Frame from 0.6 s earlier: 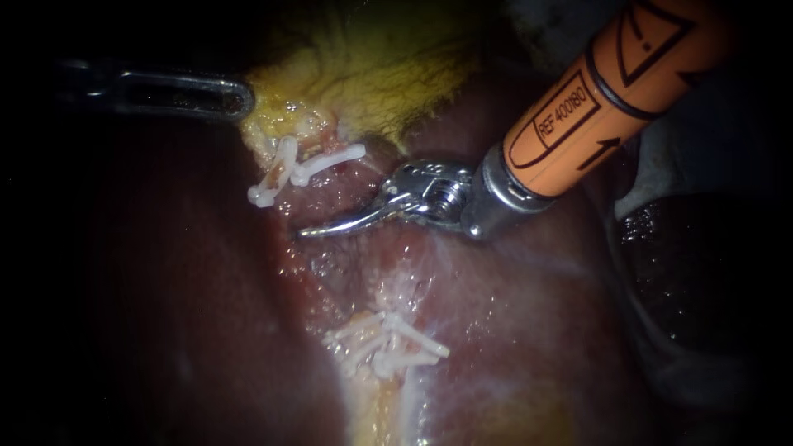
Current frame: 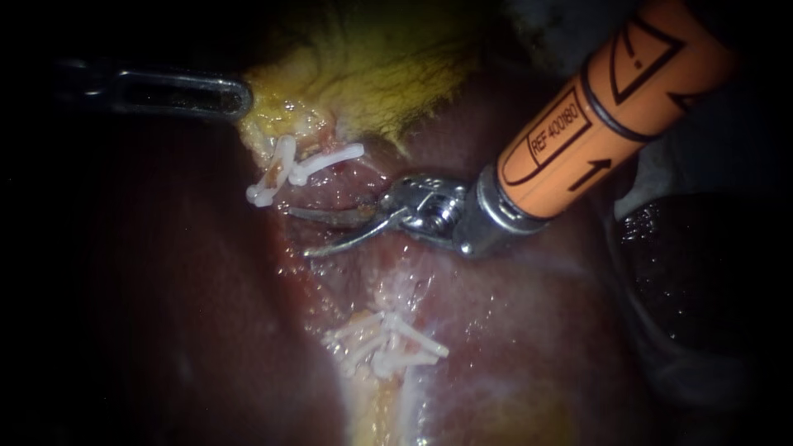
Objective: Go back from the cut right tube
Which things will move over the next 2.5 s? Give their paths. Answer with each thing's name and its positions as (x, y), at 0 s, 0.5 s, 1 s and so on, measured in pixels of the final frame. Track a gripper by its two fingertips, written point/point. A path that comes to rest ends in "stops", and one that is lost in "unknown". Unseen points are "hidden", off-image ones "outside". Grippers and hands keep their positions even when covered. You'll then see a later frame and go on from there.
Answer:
yellow-green gallbladder: (359, 74) (359, 74) (359, 74) (363, 75) (382, 76) (393, 77)
left gripper: (252, 95)/(249, 103) (250, 95)/(248, 103) (251, 95)/(249, 102) (261, 99)/(258, 107) (294, 112)/(292, 120) (315, 119)/(312, 128)
right gripper: (286, 212)/(305, 254) (355, 226)/(369, 287) (442, 212)/(448, 287) (488, 205)/(494, 281) (496, 209)/(502, 283) (501, 211)/(507, 285)

